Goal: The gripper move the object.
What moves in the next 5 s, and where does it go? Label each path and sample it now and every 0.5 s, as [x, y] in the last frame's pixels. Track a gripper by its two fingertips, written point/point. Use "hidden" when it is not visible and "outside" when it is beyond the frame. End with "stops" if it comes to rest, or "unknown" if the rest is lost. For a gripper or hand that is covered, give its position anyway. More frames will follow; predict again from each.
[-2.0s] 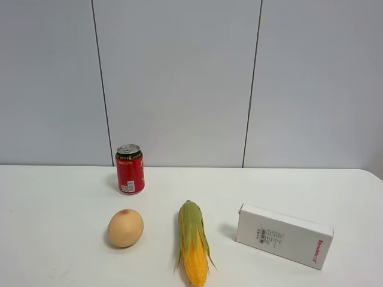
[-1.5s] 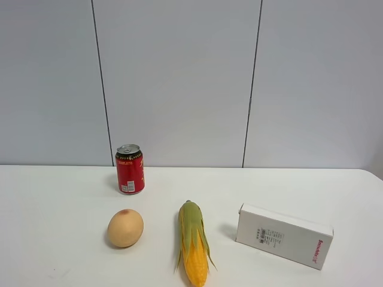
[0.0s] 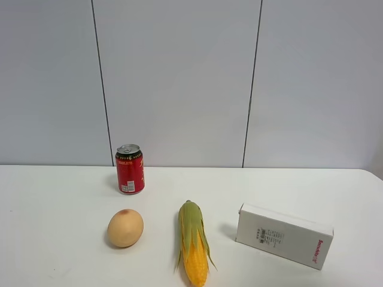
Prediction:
black two-finger gripper: outside [330, 98]/[382, 106] [201, 116]/[260, 123] [176, 156]/[233, 160] [163, 193]/[218, 195] [163, 213]/[215, 213] [166, 208]/[216, 211] [166, 215]/[214, 218] [166, 221]/[212, 224] [170, 225]/[208, 228] [177, 225]/[204, 226]

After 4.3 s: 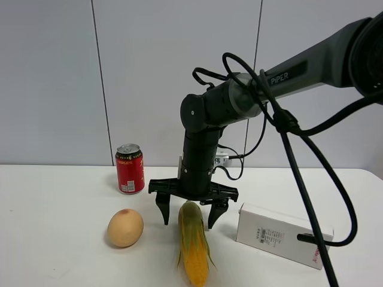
yellow corn cob with green husk: [194, 243] [195, 245] [195, 240] [189, 189] [213, 147] [235, 128] [262, 136] [266, 176] [259, 190] [256, 194] [257, 196]
black two-finger gripper: [166, 225]/[210, 228] [177, 227]/[205, 228] [175, 222]/[202, 223] [167, 173]/[194, 174] [183, 136]/[206, 133] [205, 127]/[219, 122] [232, 136]/[246, 130] [239, 178]/[249, 169] [233, 193]/[244, 184] [231, 197]/[242, 187] [233, 198]/[243, 188]

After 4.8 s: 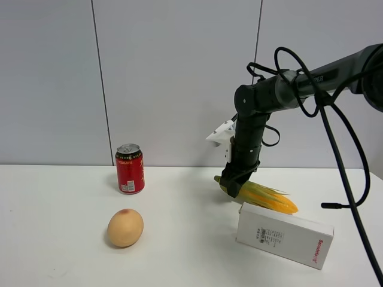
black two-finger gripper: [232, 197]/[243, 188] [233, 199]/[244, 189] [220, 201]/[248, 182] [216, 175]/[245, 157] [207, 107]/[244, 91] [202, 69]/[243, 54] outside outside outside outside outside

